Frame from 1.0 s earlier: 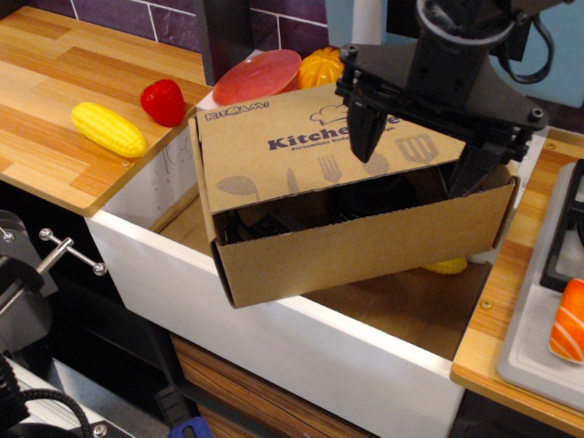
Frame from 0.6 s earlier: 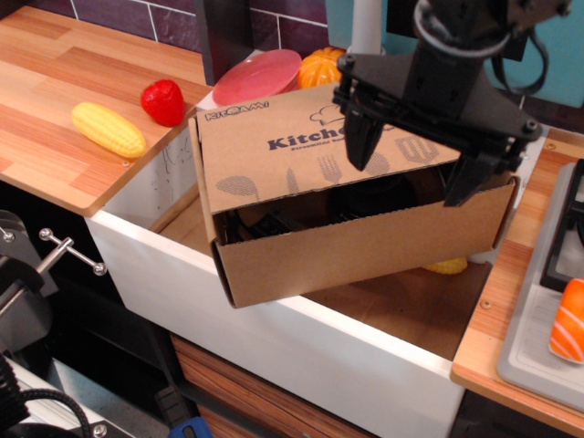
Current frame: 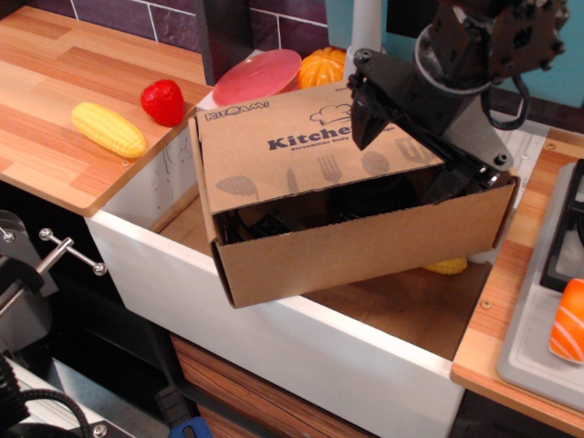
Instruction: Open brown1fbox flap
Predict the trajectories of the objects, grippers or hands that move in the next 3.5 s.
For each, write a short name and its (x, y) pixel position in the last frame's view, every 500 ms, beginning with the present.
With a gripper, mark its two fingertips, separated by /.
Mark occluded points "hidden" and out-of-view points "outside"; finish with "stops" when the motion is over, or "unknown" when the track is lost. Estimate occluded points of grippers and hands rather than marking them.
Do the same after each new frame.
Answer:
brown cardboard box flap: (328, 136) (329, 137) (329, 139) (328, 136) (328, 132) (320, 93) (315, 47) (308, 33)
black robot gripper: (360, 149)/(424, 203) (369, 155)/(428, 209) (369, 166)/(426, 220) (352, 135)/(402, 196) (355, 116)/(401, 185) (353, 34)/(393, 104) (319, 0)/(352, 29) outside

